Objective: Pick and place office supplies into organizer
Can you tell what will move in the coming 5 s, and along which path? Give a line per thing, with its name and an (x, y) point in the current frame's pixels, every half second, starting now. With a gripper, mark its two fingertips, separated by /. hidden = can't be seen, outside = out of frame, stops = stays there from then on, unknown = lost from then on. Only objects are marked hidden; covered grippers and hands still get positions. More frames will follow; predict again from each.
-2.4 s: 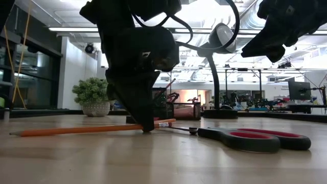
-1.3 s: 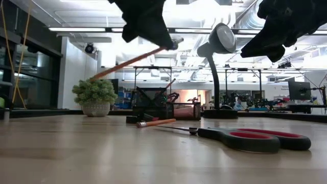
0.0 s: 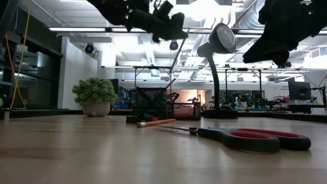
orange pencil: (178, 53) (169, 57) (160, 67) (157, 77) (157, 87) (156, 97) stops
robot's left gripper: (186, 36)/(186, 36) (173, 42)/(173, 42) (165, 51)/(165, 51) (162, 64)/(163, 63) (165, 57)/(167, 55) (174, 52)/(174, 52) (153, 60)/(153, 59) (118, 72)/(117, 72) (68, 91)/(68, 91) (76, 70)/(76, 70) (76, 70)/(76, 70)
robot's right gripper: (242, 58)/(243, 62) (245, 64)/(245, 67) (243, 66)/(244, 69) (239, 66)/(240, 69) (239, 65)/(240, 68) (239, 65)/(240, 68) (238, 64)/(239, 67) (235, 63)/(233, 68) (207, 47)/(206, 53) (247, 72)/(252, 79) (239, 86)/(259, 97)

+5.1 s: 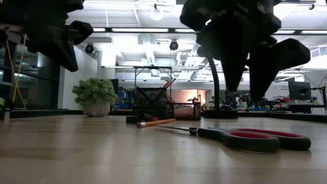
black and red scissors: (244, 138) (244, 138) (244, 138) (240, 140) (237, 140) (236, 139) (236, 139) (226, 133) (210, 124) (193, 114) (172, 67)
robot's left gripper: (75, 71)/(75, 71) (58, 71)/(58, 70) (62, 62)/(61, 62) (62, 62)/(61, 62) (60, 61)/(59, 61) (59, 61)/(59, 61) (60, 61)/(59, 61) (60, 61)/(60, 61) (63, 62)/(62, 62) (63, 62)/(62, 62) (74, 49)/(73, 48)
robot's right gripper: (233, 90)/(255, 100) (247, 117)/(266, 120) (253, 121)/(273, 123) (252, 131)/(269, 130) (236, 133)/(247, 131) (223, 112)/(234, 111) (239, 112)/(248, 111) (244, 128)/(253, 125) (251, 147)/(252, 146) (215, 123)/(216, 123) (184, 68)/(185, 68)

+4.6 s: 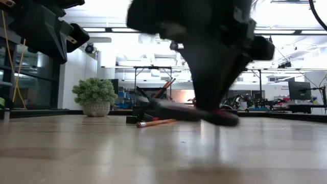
black and red scissors: (190, 112) (169, 58) (155, 20) (150, 2) hidden hidden hidden (135, 4) (136, 6) stops
robot's left gripper: (63, 62)/(62, 62) (76, 45)/(75, 45) (87, 11)/(86, 11) outside outside outside outside outside outside/(121, 2) (140, 11)/(136, 17) (144, 11)/(142, 14)
robot's right gripper: (207, 114)/(207, 114) (182, 58)/(183, 58) (175, 28)/(176, 28) outside outside outside outside (144, 3)/(144, 3) (146, 6)/(146, 6) (148, 4)/(149, 4) (151, 7)/(152, 7)

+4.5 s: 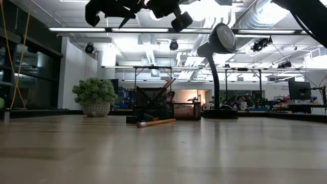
black and red scissors: (137, 7) (138, 8) (139, 9) (139, 10) (141, 11) (148, 22) (157, 39) (160, 46) (163, 55) (165, 64) (167, 70)
robot's left gripper: (140, 11)/(136, 17) (144, 11)/(142, 14) (142, 18)/(142, 18) (142, 23)/(142, 23) (144, 16)/(144, 16) (153, 27)/(153, 27) (161, 46)/(161, 45) (164, 54)/(164, 54) (168, 63)/(168, 63) (169, 71)/(169, 71) (169, 81)/(170, 80)
robot's right gripper: (148, 4)/(149, 4) (151, 7)/(152, 7) (150, 11)/(154, 16) (153, 9)/(158, 19) outside outside outside outside outside stops

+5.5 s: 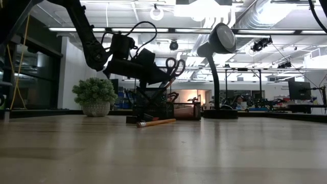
black and red scissors: (169, 77) (169, 75) (170, 64) (157, 76) (157, 83) (158, 89) stops
robot's left gripper: (170, 78)/(170, 77) (171, 72)/(171, 72) (170, 66)/(170, 66) (154, 74)/(155, 73) (154, 74)/(155, 71) (153, 49)/(152, 47) (138, 46)/(138, 46) (134, 46)/(134, 46) (107, 67)/(107, 67) (108, 70)/(108, 70) (102, 77)/(102, 77)
robot's right gripper: outside outside outside outside/(162, 5) outside/(160, 3) outside/(164, 6) (171, 3)/(180, 8) (186, 36)/(193, 38) (197, 71)/(197, 73) (179, 65)/(180, 65) (179, 74)/(179, 75)

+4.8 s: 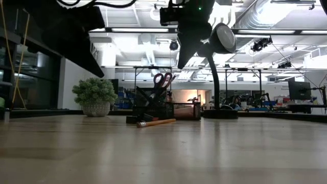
orange pencil: (156, 123) (156, 123) (156, 123) (156, 123) (156, 123) (156, 123) (156, 123) (156, 123) (160, 123) (163, 123) (165, 124)
robot's left gripper: (103, 76)/(103, 76) (102, 77)/(102, 77) (119, 44)/(119, 44) (130, 59)/(130, 59) (108, 101)/(108, 101) (137, 98)/(143, 97) (139, 103)/(146, 101) (137, 110)/(144, 108) (140, 113)/(147, 111) (145, 130)/(153, 128) (144, 133)/(152, 131)
robot's right gripper: (180, 69)/(180, 68) (174, 78)/(171, 78) (178, 74)/(172, 76) (181, 73)/(174, 76) (180, 71)/(176, 76) (177, 72)/(173, 76) (176, 72)/(172, 75) (166, 65)/(161, 69) stops

